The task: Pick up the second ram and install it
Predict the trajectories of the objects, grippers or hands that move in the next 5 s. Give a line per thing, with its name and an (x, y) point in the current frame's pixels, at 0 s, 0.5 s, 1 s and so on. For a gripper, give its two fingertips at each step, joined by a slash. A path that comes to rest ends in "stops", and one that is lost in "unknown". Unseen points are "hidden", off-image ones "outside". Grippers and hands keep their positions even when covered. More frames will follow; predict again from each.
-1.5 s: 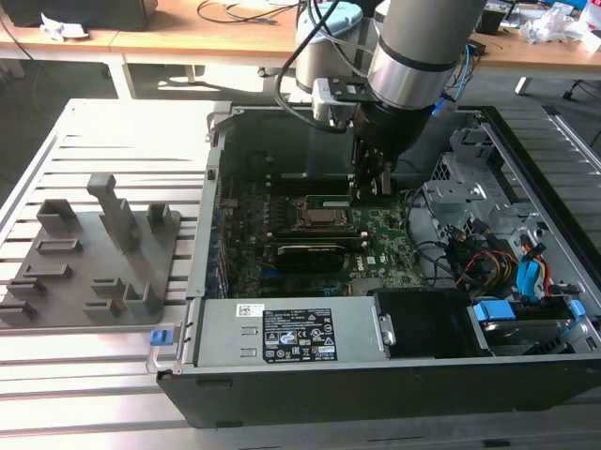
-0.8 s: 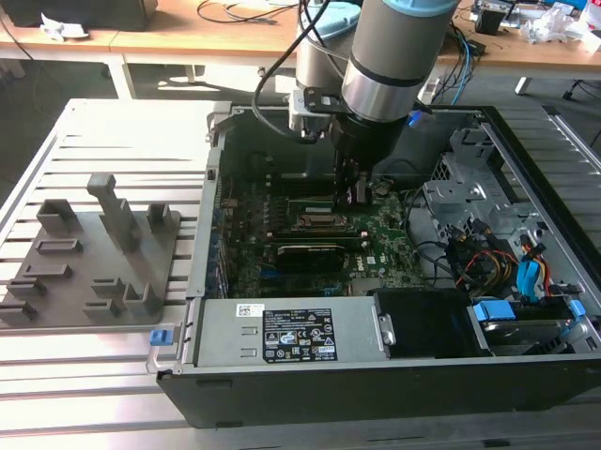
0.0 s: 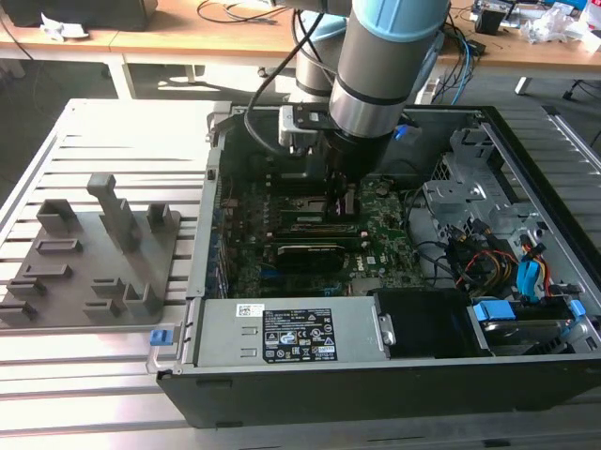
green RAM stick: (322, 219) (320, 222) (318, 225) (317, 227) stops
gripper: (326, 232)/(326, 234) (321, 237)/(321, 239) (320, 241)/(320, 243) (319, 242)/(319, 244) (319, 242)/(319, 244) (320, 243)/(320, 245) (321, 244)/(321, 246) (320, 245)/(320, 247) (319, 244)/(320, 246) (319, 247)/(319, 248) (320, 236)/(320, 242)

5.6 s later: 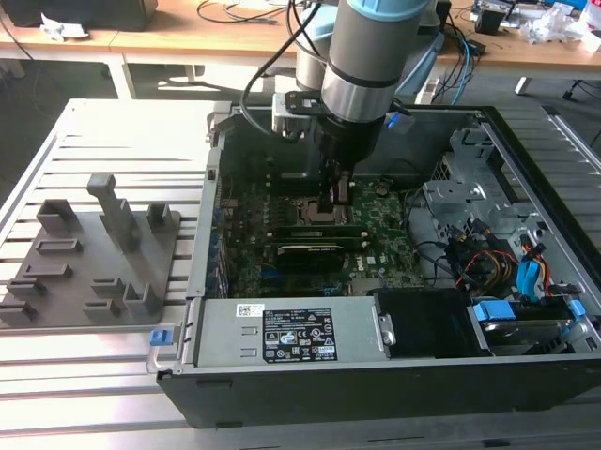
gripper: (321, 224)/(321, 224) (332, 224)/(332, 224) (340, 223)/(340, 224) (345, 223)/(345, 223) (339, 225)/(339, 225) (339, 225)/(339, 225) (356, 227)/(356, 227) (359, 233)/(359, 233) (357, 238)/(357, 238) (358, 236)/(358, 237) (328, 236)/(328, 237)

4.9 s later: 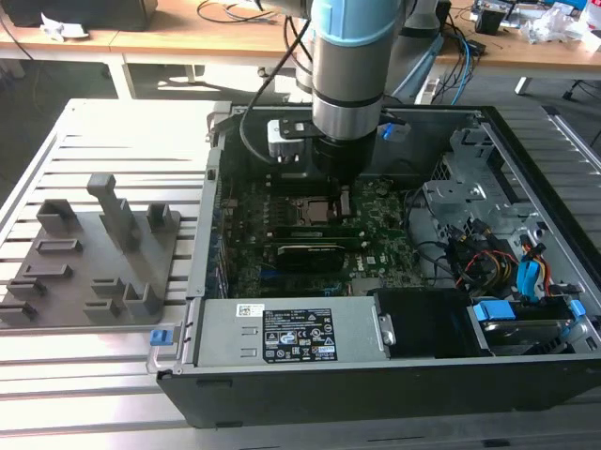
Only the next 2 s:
gripper: (335, 236)/(336, 236) (307, 238)/(307, 238) (283, 242)/(283, 242) (285, 239)/(285, 239) (311, 238)/(311, 238)

